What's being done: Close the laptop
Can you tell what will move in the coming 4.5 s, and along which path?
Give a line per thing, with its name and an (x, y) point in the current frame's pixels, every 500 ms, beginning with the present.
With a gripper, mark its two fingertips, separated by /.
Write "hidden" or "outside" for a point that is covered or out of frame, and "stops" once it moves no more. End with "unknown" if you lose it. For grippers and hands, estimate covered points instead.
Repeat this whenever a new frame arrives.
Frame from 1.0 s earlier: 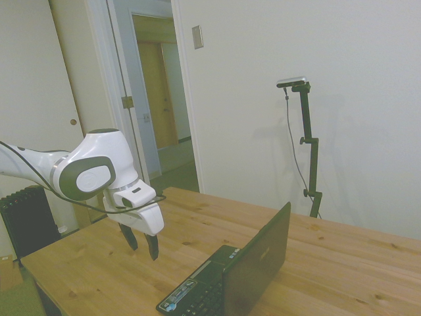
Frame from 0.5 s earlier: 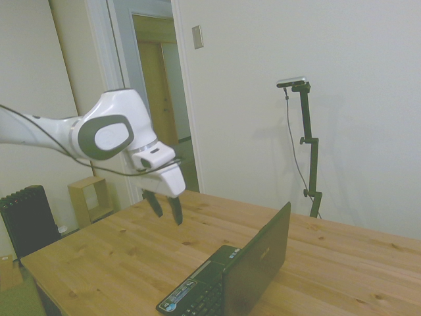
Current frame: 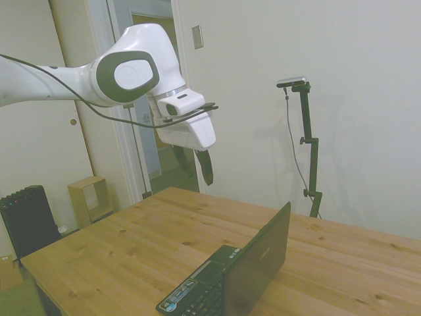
black laptop: (232, 280) (232, 280) (232, 280) (232, 280) (232, 280) (232, 280) (232, 280) (227, 282) (222, 284) (218, 286)
gripper: (209, 181)/(192, 175) (267, 210)/(242, 194) (327, 279)/(292, 247) (332, 296)/(298, 264) (323, 287)/(295, 262) (313, 277)/(299, 264) (290, 257)/(289, 256) (259, 244)/(259, 244) (230, 246)/(230, 246) (222, 266)/(222, 266)

